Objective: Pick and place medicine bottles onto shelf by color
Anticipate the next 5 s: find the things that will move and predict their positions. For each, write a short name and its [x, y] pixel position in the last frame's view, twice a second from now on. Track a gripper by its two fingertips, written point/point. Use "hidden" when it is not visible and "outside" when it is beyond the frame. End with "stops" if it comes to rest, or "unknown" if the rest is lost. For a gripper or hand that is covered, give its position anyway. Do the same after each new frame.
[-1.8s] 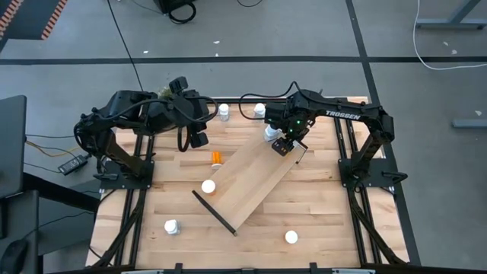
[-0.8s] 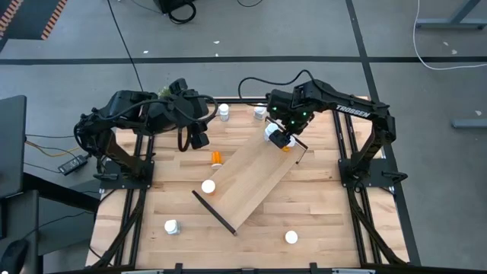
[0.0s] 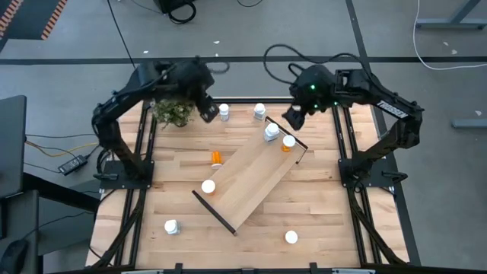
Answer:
robot's right gripper: [282, 116]/[291, 105] [269, 100]/[279, 91] [258, 104]/[268, 96] [258, 109]/[267, 101] [255, 110]/[265, 102] [257, 114]/[267, 107] [256, 113]/[266, 106] [260, 115]/[266, 111] [261, 114]/[264, 111] [255, 111]/[264, 105] [253, 109]/[264, 103]

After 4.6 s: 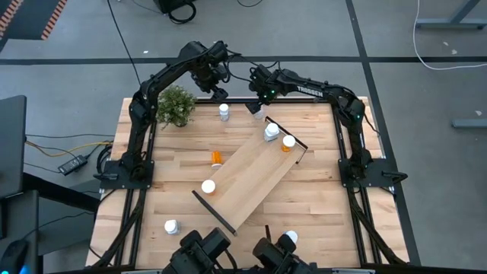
white medicine bottle: [259, 112] [259, 112] [259, 112] [259, 112] [259, 104] [265, 104] [272, 119] hidden hidden [273, 160] [273, 160]
robot's left gripper: [210, 94]/[220, 103] [210, 94]/[220, 104] [208, 95]/[217, 105] [208, 95]/[217, 105] [208, 95]/[218, 105] [208, 93]/[219, 103] [208, 93]/[220, 102] [212, 97]/[223, 105] [215, 103]/[226, 112] stops
robot's right gripper: [252, 109]/[262, 102] [254, 111]/[265, 105] [252, 112]/[263, 107] [256, 111]/[262, 108] [258, 105]/[264, 100] [266, 110]/[271, 103] [274, 121]/[279, 114] [280, 159]/[283, 150] [275, 166]/[278, 157] [273, 162]/[278, 152] [275, 166]/[281, 154]

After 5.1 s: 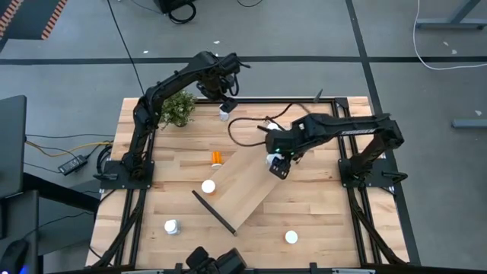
white medicine bottle: [224, 113] [224, 113] [224, 113] [224, 113] [224, 113] [224, 113] [224, 113] [222, 114] [226, 120] [231, 128] [235, 136]
robot's left gripper: [215, 102]/[226, 111] [216, 102]/[229, 110] [216, 101]/[229, 108] [217, 104]/[230, 112] [218, 105]/[230, 112] [218, 108]/[228, 114] [220, 107]/[230, 113] [221, 109]/[227, 113] [226, 113]/[232, 118] [229, 119]/[235, 124] [230, 131]/[236, 136]
robot's right gripper: [276, 165]/[283, 153] [291, 137]/[300, 128] [301, 117]/[312, 111] [299, 117]/[310, 110] [299, 117]/[310, 110] [299, 117]/[310, 110] [299, 117]/[310, 110] [299, 117]/[310, 110] [300, 117]/[310, 110] [304, 116]/[314, 108] [304, 117]/[314, 108]

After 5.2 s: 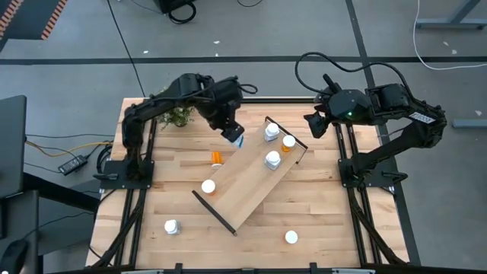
white medicine bottle: [237, 139] [247, 143] [248, 147] hidden hidden hidden hidden [250, 147] stops
robot's left gripper: [228, 132]/[235, 138] [241, 137]/[246, 144] [246, 140]/[250, 148] [248, 140]/[252, 149] [247, 140]/[253, 150] [247, 139]/[253, 151] [242, 132]/[249, 144] [230, 127]/[237, 139] [218, 155]/[221, 169] [191, 172]/[192, 185] [184, 182]/[184, 195]
robot's right gripper: [304, 117]/[314, 109] [304, 118]/[314, 110] [304, 118]/[314, 110] [304, 119]/[314, 111] [304, 119]/[314, 111] [304, 119]/[315, 111] [304, 122]/[314, 115] [307, 148]/[312, 137] [304, 194]/[309, 181] [294, 232]/[302, 215] [290, 244]/[300, 224]

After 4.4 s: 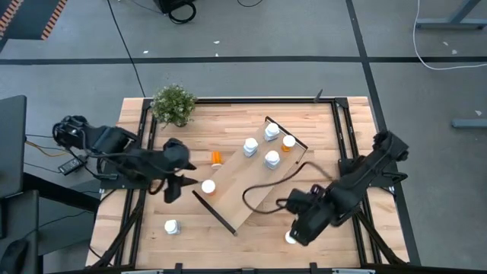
orange pill bottle: [291, 237] hidden hidden hidden hidden hidden hidden [259, 210] [246, 189] hidden [256, 180]
robot's left gripper: [196, 170]/[198, 183] [184, 182]/[184, 194] stops
robot's right gripper: [295, 226]/[302, 211] [291, 244]/[301, 224] [286, 246]/[297, 227] [286, 246]/[297, 228] [286, 247]/[296, 232] [290, 248]/[296, 238] [285, 239]/[293, 231] [259, 215]/[266, 210] [248, 193]/[256, 187] [252, 191]/[261, 185] [258, 186]/[267, 179]

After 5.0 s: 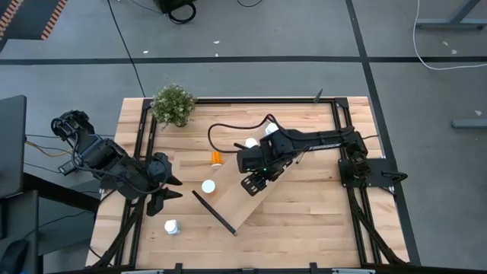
robot's left gripper: [182, 185]/[182, 196] [182, 185]/[182, 196] [181, 185]/[182, 196] [161, 192]/[162, 206] [160, 204]/[164, 219] [161, 208]/[169, 221] [165, 205]/[172, 218] [171, 204]/[174, 217] [176, 207]/[178, 218] [170, 216]/[170, 225] [168, 226]/[168, 226]
robot's right gripper: [258, 186]/[267, 179] [257, 183]/[267, 175] [254, 185]/[265, 176] [257, 196]/[267, 187] [272, 191]/[279, 179] [295, 187]/[298, 172] [297, 183]/[300, 168] [297, 184]/[301, 169] [299, 188]/[303, 173] [298, 186]/[302, 171] [295, 191]/[299, 176]

